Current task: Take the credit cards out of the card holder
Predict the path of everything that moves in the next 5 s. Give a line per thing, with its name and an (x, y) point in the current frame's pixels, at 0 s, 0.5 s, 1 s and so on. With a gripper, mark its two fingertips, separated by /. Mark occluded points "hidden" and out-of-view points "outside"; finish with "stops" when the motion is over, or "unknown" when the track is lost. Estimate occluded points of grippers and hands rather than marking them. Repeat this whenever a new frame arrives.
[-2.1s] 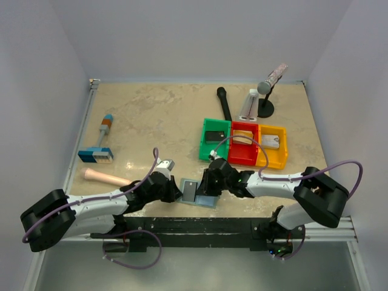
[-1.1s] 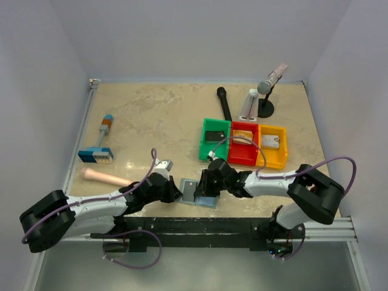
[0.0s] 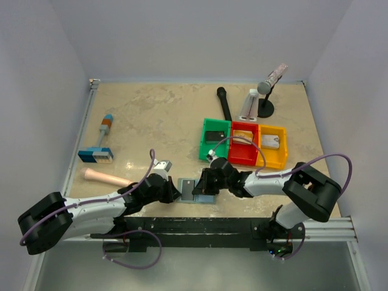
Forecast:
black credit card: (188, 190) (189, 190) (189, 189) (188, 189) (188, 189) (189, 189) (190, 189) (193, 189) (194, 189) stops

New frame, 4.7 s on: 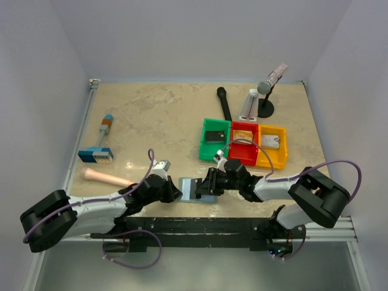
black credit card: (196, 189) (198, 188) (198, 188) (203, 183) (207, 178) (206, 176) (202, 179) (202, 191) (200, 194) (199, 193) (195, 182)
robot's left gripper: (182, 193)/(182, 193) (182, 193)/(182, 193) (182, 193)/(182, 193) (182, 193)/(182, 193) (181, 193)/(181, 193) (176, 186)/(184, 187) (175, 167)/(182, 173) (187, 177)/(190, 188) (192, 185)/(193, 195) (196, 188)/(196, 192) (196, 188)/(196, 188)
robot's right gripper: (195, 192)/(198, 193) (197, 190)/(199, 191) (199, 191)/(200, 191) (202, 191)/(202, 191) (208, 188)/(208, 188) (213, 173)/(213, 173) (205, 184)/(205, 184) (207, 193)/(207, 193) (203, 196)/(203, 196) (204, 198)/(204, 198) (205, 203)/(205, 191)

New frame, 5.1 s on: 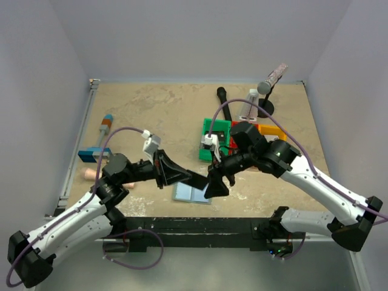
black credit card: (195, 180) (190, 149) (187, 134) (187, 136) (187, 137) (190, 137) (207, 138) (216, 137) stops
robot's left gripper: (191, 174)/(191, 174) (179, 133)/(179, 133) (180, 131)/(180, 131) (180, 134)/(180, 134) (180, 134)/(180, 134) (181, 134)/(180, 135) (166, 134)/(168, 133) (166, 144)/(171, 140) (166, 147)/(172, 143) stops
robot's right gripper: (204, 195)/(206, 182) (202, 159)/(212, 150) (197, 145)/(204, 139) (192, 147)/(195, 144) (194, 143)/(195, 143) (196, 143)/(196, 143) (221, 137)/(221, 137) (224, 143)/(224, 143) (218, 137)/(218, 137) stops

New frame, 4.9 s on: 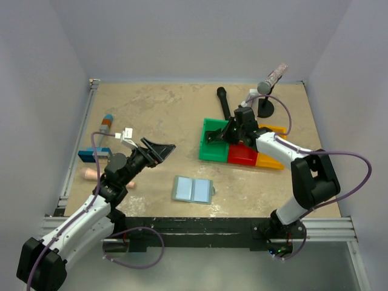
robot's right gripper: (218, 137)/(218, 137) (219, 136)/(219, 136) (217, 135)/(220, 137) (217, 135)/(220, 137) (217, 136)/(222, 139) (220, 134)/(224, 136) (220, 138)/(220, 138) (218, 145)/(218, 145) (219, 146)/(219, 146) (220, 143)/(220, 143) (220, 141)/(220, 141)

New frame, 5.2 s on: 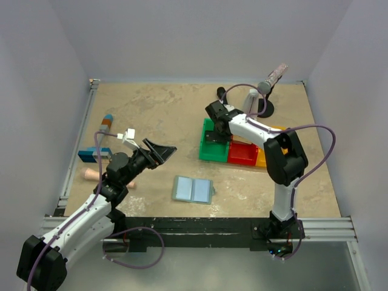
robot's left gripper: (167, 152)/(175, 148) (168, 154)/(175, 149) (168, 154)/(175, 149) (168, 154)/(175, 149) (169, 155)/(176, 150) (169, 155)/(176, 150) (170, 156)/(177, 151) (170, 157)/(177, 152) (171, 158)/(178, 153) (171, 159)/(178, 153) (179, 160)/(189, 158)
robot's right gripper: (220, 142)/(220, 142) (229, 138)/(229, 138) (245, 146)/(245, 146) (245, 145)/(245, 145) (244, 146)/(250, 146) (240, 140)/(260, 142) (248, 142)/(248, 142) (240, 140)/(240, 140) (245, 147)/(245, 147) (248, 145)/(248, 145) (243, 140)/(263, 145)

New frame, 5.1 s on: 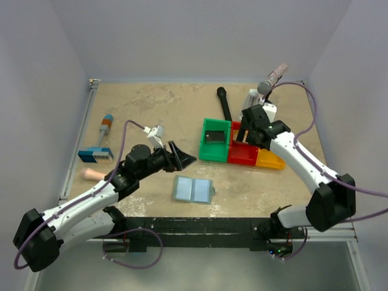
robot's left gripper: (185, 159)/(195, 158) (214, 150)/(214, 150) (213, 149)/(213, 149) (212, 150)/(212, 150) (221, 150)/(221, 150) (229, 152)/(229, 152) (237, 151)/(237, 151) (245, 151)/(245, 151) (246, 151)/(246, 151) (245, 147)/(245, 147) (245, 146)/(245, 146)
robot's right gripper: (244, 138)/(265, 144) (255, 142)/(276, 147) (251, 149)/(267, 153) (251, 148)/(261, 151) (253, 150)/(258, 152) (252, 152)/(256, 154) (249, 149)/(265, 154) (256, 153)/(267, 158) (254, 159)/(266, 164) (255, 160)/(266, 166) (254, 162)/(265, 167)

